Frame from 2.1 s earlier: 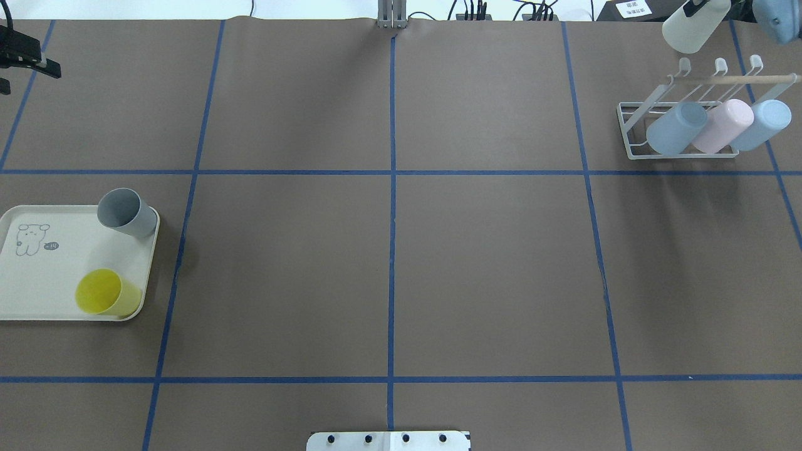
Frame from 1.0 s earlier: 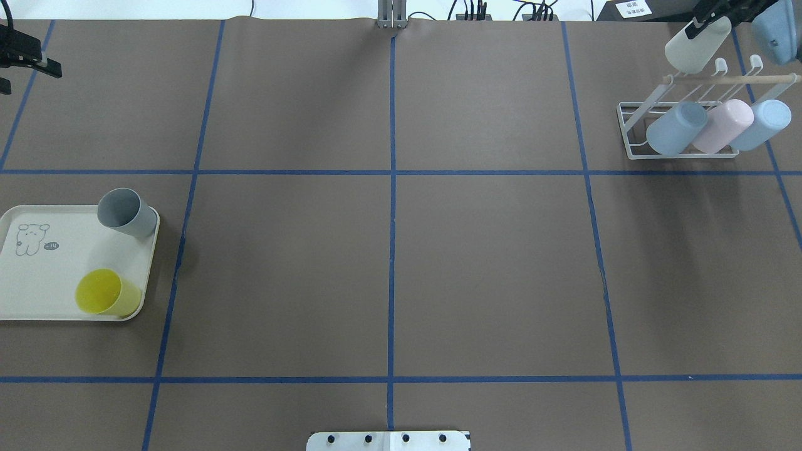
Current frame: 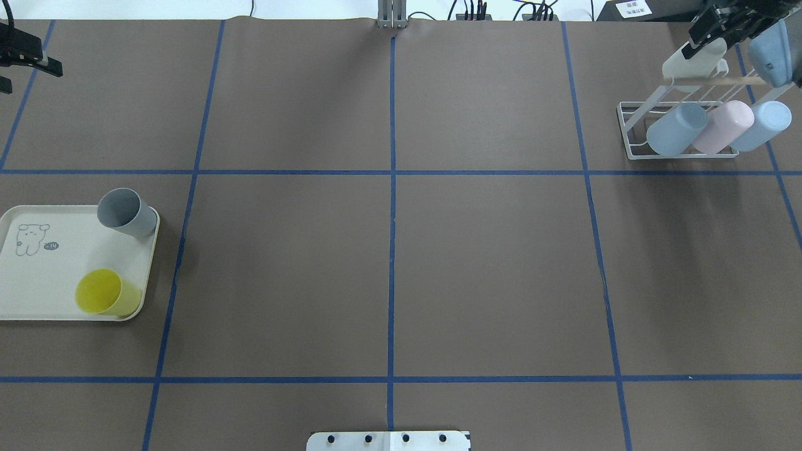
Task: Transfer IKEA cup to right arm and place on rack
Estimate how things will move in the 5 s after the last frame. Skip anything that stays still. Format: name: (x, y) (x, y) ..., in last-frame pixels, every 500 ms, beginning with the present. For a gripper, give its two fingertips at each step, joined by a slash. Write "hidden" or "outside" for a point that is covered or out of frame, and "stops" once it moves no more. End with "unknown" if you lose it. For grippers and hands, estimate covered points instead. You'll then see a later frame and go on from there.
white cup: (694, 63) (688, 70) (678, 74) (673, 76) (669, 77) stops
grey cup: (127, 213) (127, 213) (127, 213) (127, 213) (127, 213) (127, 213) (127, 213) (127, 214) (123, 210) (109, 182) (160, 158)
robot's left gripper: (13, 87)/(59, 72) (9, 87)/(57, 71) (5, 89)/(54, 72) (23, 123)/(75, 110) (44, 173)/(94, 163) (67, 204)/(111, 197) (83, 218)/(120, 213) (94, 225)/(124, 221) (109, 223)/(111, 223) (88, 190)/(89, 190) (141, 162)/(142, 162)
robot's right gripper: (685, 55)/(712, 53) (678, 66)/(705, 63) (670, 68)/(701, 64) (666, 62)/(704, 56) (677, 33)/(717, 28) (684, 24)/(724, 20) (697, 37)/(740, 33) (701, 44)/(744, 40) (695, 48)/(738, 44) (662, 54)/(707, 54) (596, 80)/(645, 87)

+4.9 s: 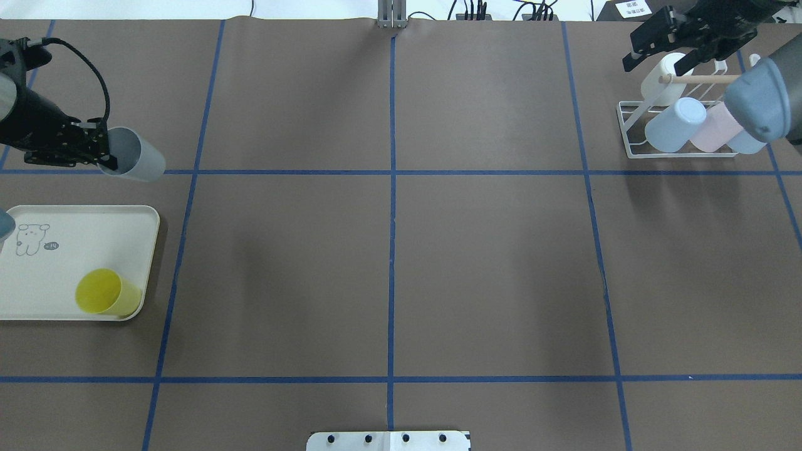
grey cup: (133, 155) (218, 162) (267, 161) (308, 142) (321, 115) (321, 114) (304, 140) (301, 141) (310, 151) (323, 165) (330, 173)
robot's left gripper: (119, 164)/(121, 164) (205, 178)/(206, 177) (274, 172)/(276, 171) (313, 160)/(314, 159) (313, 142)/(314, 140) (311, 159)/(311, 157) (297, 178)/(297, 175) (301, 180)/(301, 177) (310, 189)/(310, 186) (323, 204)/(323, 201) (334, 215)/(334, 212)
robot's right gripper: (620, 71)/(667, 75) (521, 103)/(568, 118) (462, 108)/(503, 139) (431, 110)/(463, 153) (413, 118)/(437, 165) (400, 116)/(420, 165) (376, 127)/(393, 179) (355, 149)/(368, 200) stops

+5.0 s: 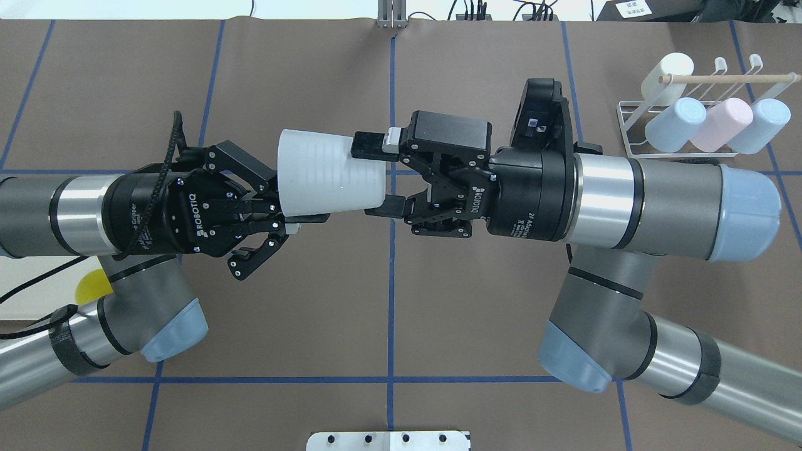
grey cup: (330, 173) (342, 182) (341, 187) (347, 186) (374, 158) (470, 65) (543, 35) (620, 24) (696, 14) (741, 15) (739, 32)
robot's left gripper: (334, 215)/(333, 212) (341, 220)/(341, 218) (344, 225)/(343, 221) (321, 238)/(308, 169) (229, 193)/(223, 124) (152, 161)/(167, 118) (103, 176)/(130, 147) (52, 170)/(90, 154) (12, 178)/(65, 170) (1, 181)/(59, 174) (3, 180)/(61, 172)
robot's right gripper: (353, 148)/(364, 201) (351, 150)/(362, 201) (351, 156)/(359, 198) (355, 154)/(362, 194) (421, 95)/(422, 134) (468, 44)/(483, 75) (548, 8)/(576, 27) outside outside (737, 4)/(770, 2) (729, 27)/(761, 24)

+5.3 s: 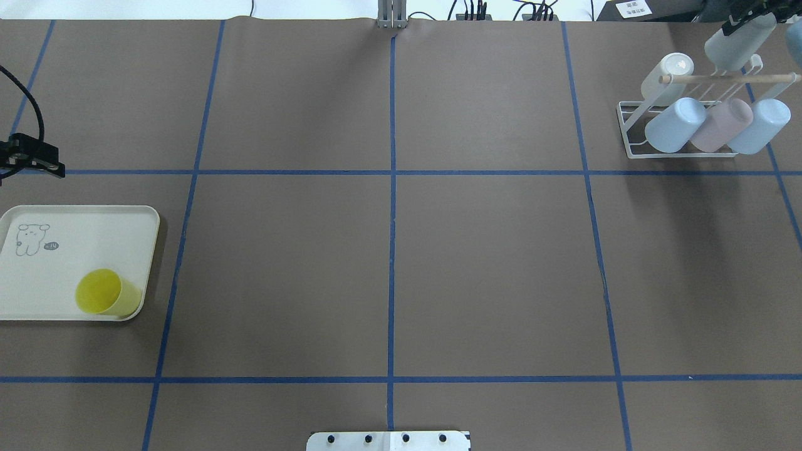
grey cup: (738, 41) (727, 54) (715, 68) (707, 78) stops
robot's left gripper: (3, 180)/(61, 172) (7, 183)/(65, 176) (37, 206)/(93, 197) (45, 214)/(101, 206) (33, 226)/(88, 219) (49, 256)/(102, 251) (56, 282)/(105, 280) (62, 293)/(106, 291) (73, 299)/(103, 298) (87, 300)/(91, 299) (75, 293)/(78, 293)
robot's right gripper: (724, 32)/(756, 29) (713, 46)/(744, 43) (704, 56)/(735, 52) (697, 59)/(740, 52) (696, 57)/(738, 50) (693, 53)/(736, 47) (689, 39)/(730, 35) (692, 36)/(732, 36) (682, 32)/(725, 40) (662, 52)/(704, 62) (650, 58)/(693, 68)

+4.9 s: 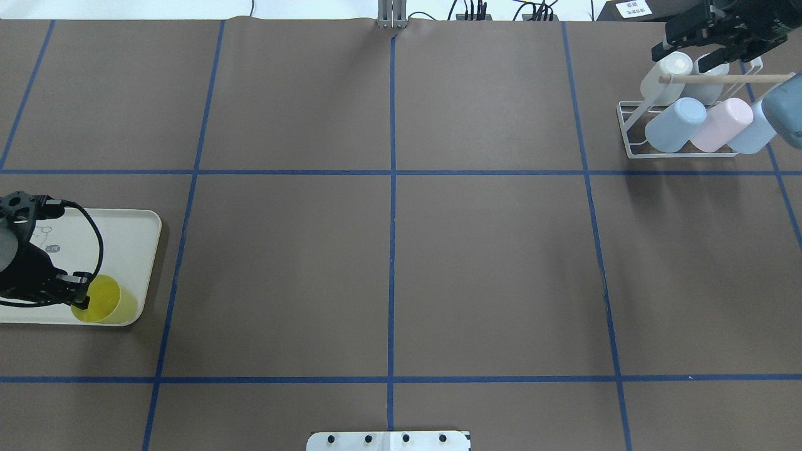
yellow cup: (104, 301) (116, 255) (215, 201) (275, 184) (332, 173) (365, 202) (371, 209) (374, 214) (379, 221) stops
robot's left gripper: (84, 301)/(86, 301) (89, 261)/(91, 261) (199, 212)/(201, 211) (290, 198)/(291, 197) (318, 198)/(319, 196) (356, 232)/(355, 229) (363, 242)/(362, 239) (370, 245)/(369, 242) (374, 255)/(374, 252) stops
robot's right gripper: (653, 57)/(696, 67) (633, 62)/(677, 74) (541, 96)/(587, 117) (461, 108)/(498, 148) (444, 122)/(466, 168) (423, 142)/(437, 188) (414, 170)/(421, 214) (404, 187)/(405, 233) (403, 178)/(403, 225) (401, 176)/(400, 223) (394, 183)/(394, 217)

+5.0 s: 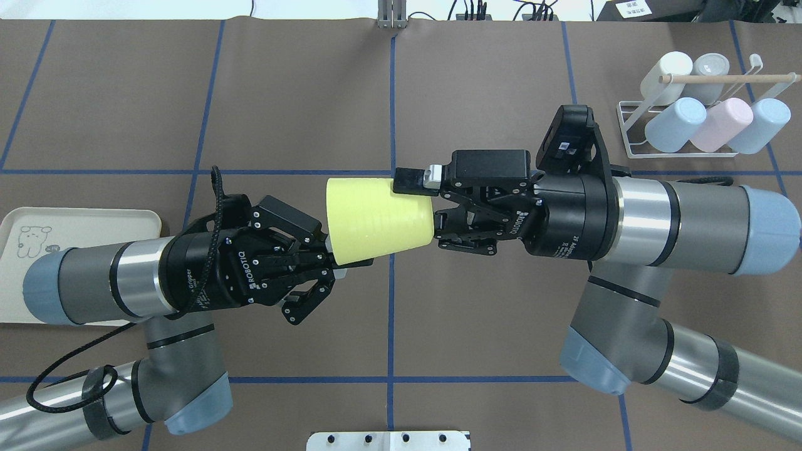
yellow cup: (378, 219) (380, 219) (479, 160) (591, 93) (703, 26) (748, 3) (767, 3) (774, 17) (774, 34) (770, 50) (764, 66)
robot's left gripper: (373, 252)/(372, 248) (347, 262)/(326, 193) (250, 199)/(224, 138) (210, 179)/(200, 138) (179, 155)/(188, 126) (107, 118)/(134, 100) (28, 87)/(69, 83) outside/(34, 100) outside/(30, 109) stops
robot's right gripper: (394, 183)/(394, 217) (403, 178)/(402, 212) (487, 130)/(489, 152) (612, 48)/(628, 59) (701, 1)/(732, 1) outside outside (766, 7)/(798, 4) (764, 20)/(795, 18) (758, 36)/(788, 34) (749, 54)/(779, 51)

